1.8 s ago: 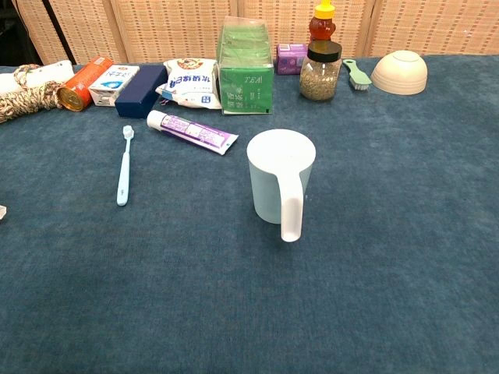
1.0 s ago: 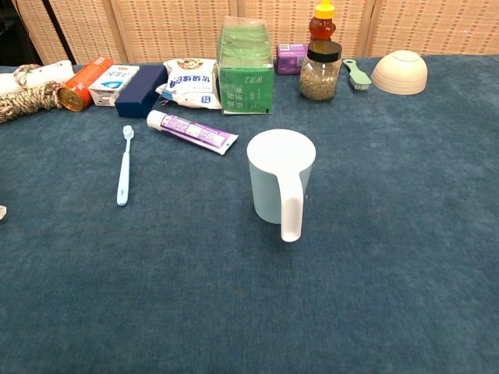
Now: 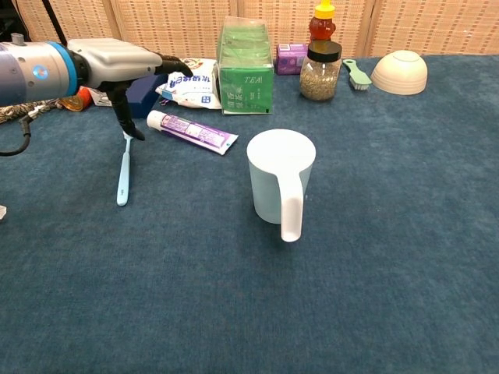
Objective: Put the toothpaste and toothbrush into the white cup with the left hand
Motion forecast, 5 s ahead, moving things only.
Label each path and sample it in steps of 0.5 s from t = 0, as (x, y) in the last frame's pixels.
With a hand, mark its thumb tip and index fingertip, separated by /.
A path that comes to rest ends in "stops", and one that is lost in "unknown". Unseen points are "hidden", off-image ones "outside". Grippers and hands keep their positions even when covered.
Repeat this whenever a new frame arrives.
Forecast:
purple and white toothpaste tube: (193, 132) (193, 132) (189, 134) (176, 139) (181, 103) (200, 59) (244, 60) (284, 77) (300, 126) (296, 148) (291, 146)
left robot hand: (143, 138)/(191, 74) (160, 149)/(203, 100) (173, 157)/(208, 123) (171, 152)/(189, 130) (178, 121)/(194, 90) (202, 75)/(215, 46) (248, 78)/(261, 52) (289, 102)/(298, 70) (299, 112)/(319, 55) (267, 96)/(291, 19) (182, 113)/(219, 52)

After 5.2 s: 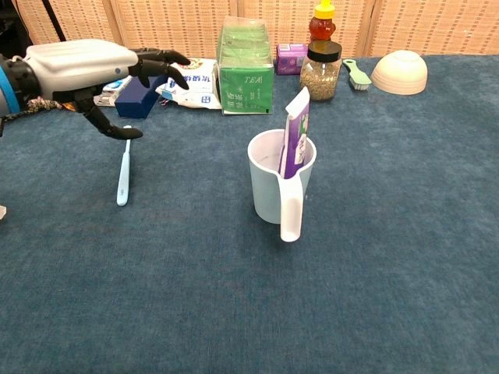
light blue toothbrush: (126, 166) (126, 166) (126, 166) (126, 166) (126, 166) (127, 164) (131, 150) (140, 118) (147, 79) (178, 55) (217, 56)
left robot hand: (141, 134)/(187, 87) (108, 160)/(155, 127) (106, 185)/(149, 160) (110, 192)/(143, 175) (117, 190)/(141, 181) (122, 186)/(136, 183) (128, 162)/(141, 163) (131, 116)/(147, 115) (132, 69)/(150, 68) (141, 12)/(163, 12) (185, 16)/(210, 17)

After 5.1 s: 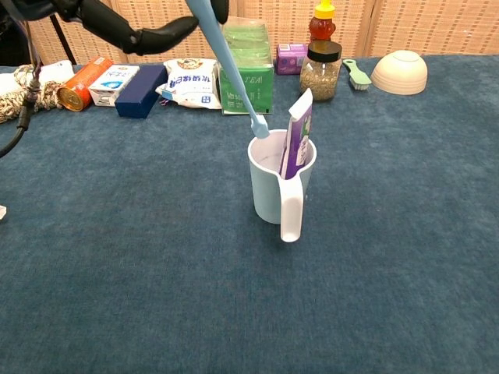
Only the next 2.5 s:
light blue toothbrush: (225, 57) (253, 74) (267, 94) (268, 113) (269, 125) (272, 154)
left robot hand: (196, 20)/(221, 21) (238, 55)/(260, 55) (257, 79)/(276, 79) (260, 93)/(278, 94) (262, 102)/(279, 102) (255, 87)/(263, 72)

